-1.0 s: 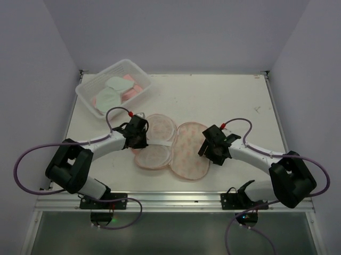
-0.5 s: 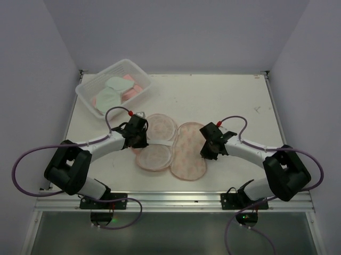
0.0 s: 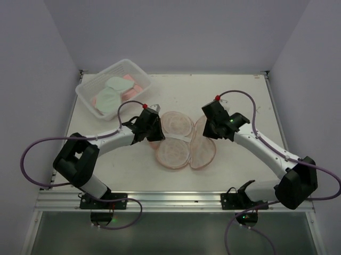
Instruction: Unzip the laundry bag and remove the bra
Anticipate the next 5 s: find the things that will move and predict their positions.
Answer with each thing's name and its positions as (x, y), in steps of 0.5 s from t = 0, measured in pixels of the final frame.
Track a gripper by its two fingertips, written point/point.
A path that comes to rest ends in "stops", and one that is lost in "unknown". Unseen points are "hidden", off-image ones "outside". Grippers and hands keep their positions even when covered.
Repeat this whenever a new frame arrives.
peach patterned laundry bag: (184, 141) (181, 141) (175, 143) (173, 142) (174, 137) stops
robot's left gripper: (164, 138)/(164, 138) (164, 144)/(173, 143) (149, 144)/(160, 141) (157, 149)/(159, 149) (160, 152)/(164, 151) (148, 151)/(161, 148) (129, 149)/(145, 144) (93, 110)/(115, 105) (36, 112)/(64, 102) (25, 116)/(54, 105) unknown
robot's right gripper: (207, 134)/(207, 134) (191, 133)/(191, 133) (173, 136)/(173, 136) (168, 134)/(168, 134) (163, 135)/(164, 135) (156, 130)/(167, 135) (159, 122)/(171, 125) (213, 98)/(234, 101) (281, 107)/(306, 113) (286, 110)/(312, 115) unknown

